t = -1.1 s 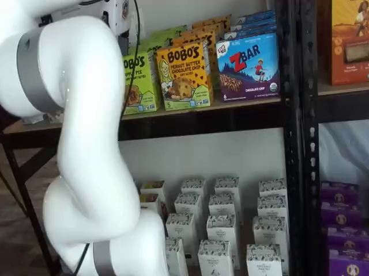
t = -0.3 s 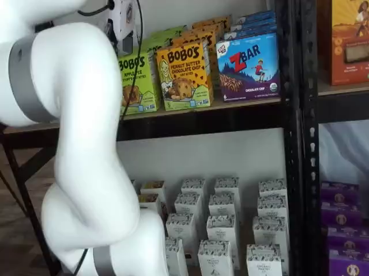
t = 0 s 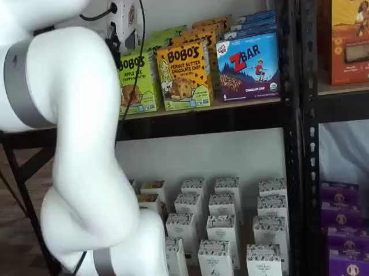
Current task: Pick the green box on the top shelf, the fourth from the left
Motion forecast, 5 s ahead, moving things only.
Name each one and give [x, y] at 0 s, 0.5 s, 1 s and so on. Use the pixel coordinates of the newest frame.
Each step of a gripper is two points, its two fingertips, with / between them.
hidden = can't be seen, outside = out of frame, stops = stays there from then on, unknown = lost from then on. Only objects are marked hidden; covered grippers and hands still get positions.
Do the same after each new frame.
robot gripper: [119, 70]/[128, 63] [122, 68]/[131, 60] [124, 64]/[133, 57] [124, 63]/[132, 57] [124, 61]/[132, 56] [124, 61]/[132, 55] [125, 62]/[134, 57] [127, 64]/[135, 59] [129, 65]/[136, 60] [130, 67]/[137, 61] [131, 68]/[138, 63]

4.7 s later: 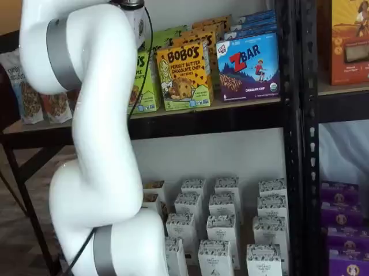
green Bobo's apple pie box: [134, 83] [134, 83] [134, 83] [134, 83] [134, 82] [134, 81] [134, 80] [133, 78] [133, 75] [130, 73] [130, 72]
robot gripper: [130, 67]/[137, 62] [131, 68]/[138, 63] [131, 68]/[137, 64] [132, 68]/[136, 65] [132, 68]/[136, 65] [132, 68]/[136, 64] [132, 67]/[136, 64] [131, 66]/[135, 62] [129, 64]/[134, 60] [127, 62]/[131, 59] [126, 63]/[130, 59]

